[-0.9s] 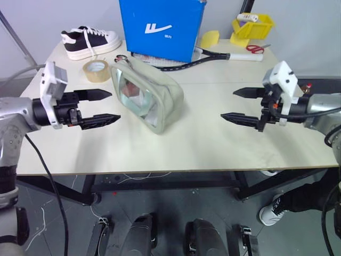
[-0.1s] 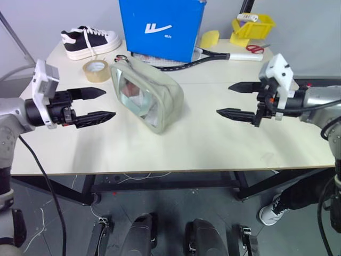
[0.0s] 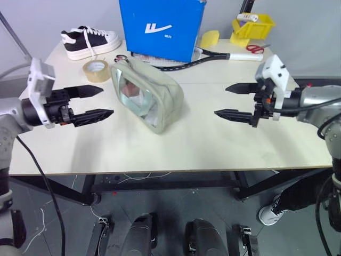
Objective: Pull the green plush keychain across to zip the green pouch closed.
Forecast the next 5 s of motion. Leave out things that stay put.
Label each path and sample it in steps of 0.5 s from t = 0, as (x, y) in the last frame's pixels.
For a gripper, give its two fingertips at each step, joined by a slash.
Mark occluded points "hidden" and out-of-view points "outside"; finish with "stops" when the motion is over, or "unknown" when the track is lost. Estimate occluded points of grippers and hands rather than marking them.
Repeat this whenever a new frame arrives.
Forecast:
green pouch with clear window: (148, 94) (148, 94) (146, 94) (143, 102) (154, 124) (154, 125) (154, 125) (153, 125) (152, 125) (151, 125) (149, 125)
green plush keychain: hidden hidden hidden hidden (106, 119) (105, 119) (105, 116) (105, 114) (112, 110) (124, 105) (136, 99)
left gripper: (104, 90)/(114, 111) (96, 83)/(106, 106) (94, 81)/(104, 105) (94, 82)/(105, 105) (97, 84)/(108, 107) (99, 96)/(108, 117) (89, 103)/(99, 119) (96, 111)/(100, 121) (101, 108)/(104, 116) (102, 98)/(108, 112) (104, 89)/(112, 108)
right gripper: (225, 89)/(214, 112) (176, 67)/(164, 88) (156, 70)/(148, 84) (158, 79)/(152, 89) (171, 106)/(170, 117) (190, 109)/(188, 125) (194, 114)/(190, 123) (193, 115)/(189, 122) (192, 115)/(188, 122) (190, 115)/(186, 122) (188, 116)/(184, 123)

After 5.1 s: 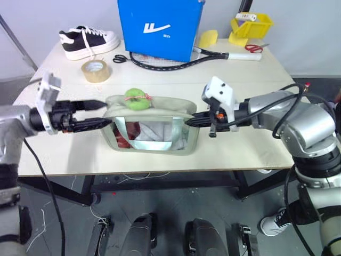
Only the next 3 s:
green pouch with clear window: (150, 125) (153, 125) (156, 125) (158, 124) (159, 123) (163, 124) (163, 124)
green plush keychain: (137, 99) (139, 99) (141, 99) (182, 99) (231, 99) (225, 132) (210, 139)
left gripper: (108, 105)/(113, 121) (111, 111)/(115, 121) (115, 117)/(118, 121) (116, 117)/(119, 120) (117, 116)/(120, 119) (119, 117)/(122, 120) (118, 114)/(124, 121)
right gripper: (189, 116)/(184, 123) (165, 103)/(159, 117) (142, 89)/(133, 111) (181, 95)/(176, 105) (231, 96)/(229, 99) (224, 128)/(223, 131) (233, 104)/(216, 116)

